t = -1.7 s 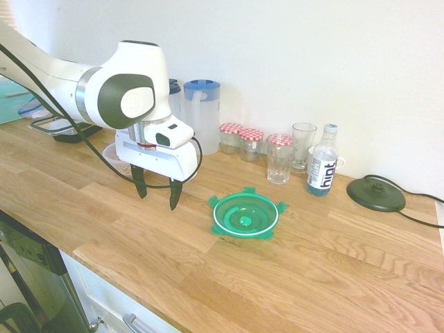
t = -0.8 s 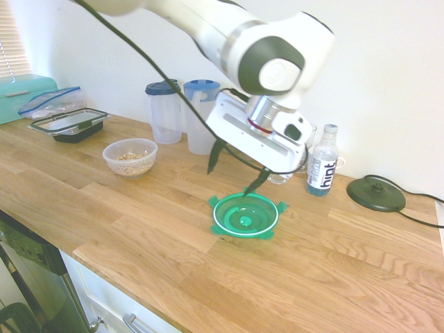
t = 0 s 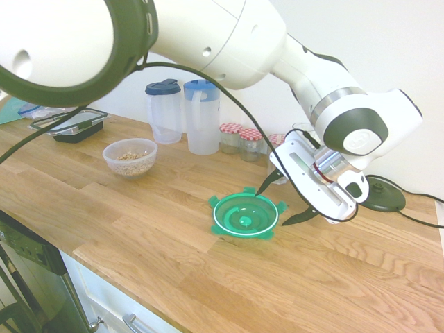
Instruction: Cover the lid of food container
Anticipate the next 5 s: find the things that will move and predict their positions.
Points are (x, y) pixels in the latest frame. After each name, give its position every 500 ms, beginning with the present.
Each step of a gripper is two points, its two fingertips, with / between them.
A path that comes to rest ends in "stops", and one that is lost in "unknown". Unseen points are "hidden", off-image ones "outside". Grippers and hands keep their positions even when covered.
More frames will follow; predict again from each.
green round container lid: (246, 215) (246, 215) (246, 215) (242, 214) (236, 211) (226, 207) (222, 203) (223, 188) (226, 166) (230, 144) (225, 142)
gripper: (282, 223)/(260, 198) (274, 223)/(254, 197) (269, 225)/(249, 199) (261, 225)/(242, 199) (252, 223)/(241, 208) (244, 216)/(240, 211) (238, 213)/(237, 212) (255, 193)/(255, 193) (258, 148)/(258, 148) (247, 130)/(247, 130) (235, 118)/(235, 118)

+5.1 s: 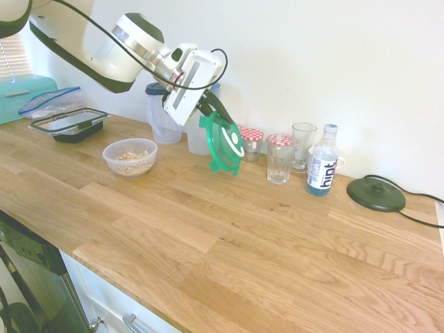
green round container lid: (223, 142) (194, 124) (167, 123) (144, 125) (136, 126) (135, 128) (131, 133) (129, 135) (126, 138) (124, 142) (125, 146)
gripper: (227, 120)/(227, 120) (194, 100)/(194, 100) (164, 100)/(164, 100) (142, 105)/(142, 105) (133, 105)/(133, 105) (134, 106)/(134, 106) (131, 111)/(131, 111) (128, 113)/(128, 113) (124, 117)/(124, 117) (115, 118)/(115, 129) (111, 118)/(107, 136)

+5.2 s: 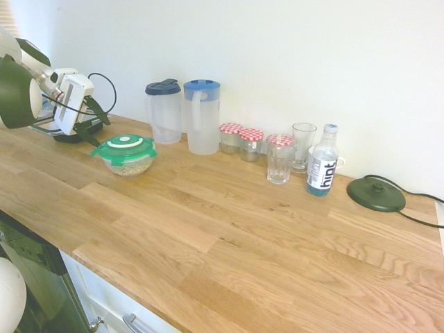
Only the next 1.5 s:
gripper: (111, 121)/(104, 137) (121, 111)/(105, 120) (182, 135)/(161, 133) (205, 137)/(181, 134)

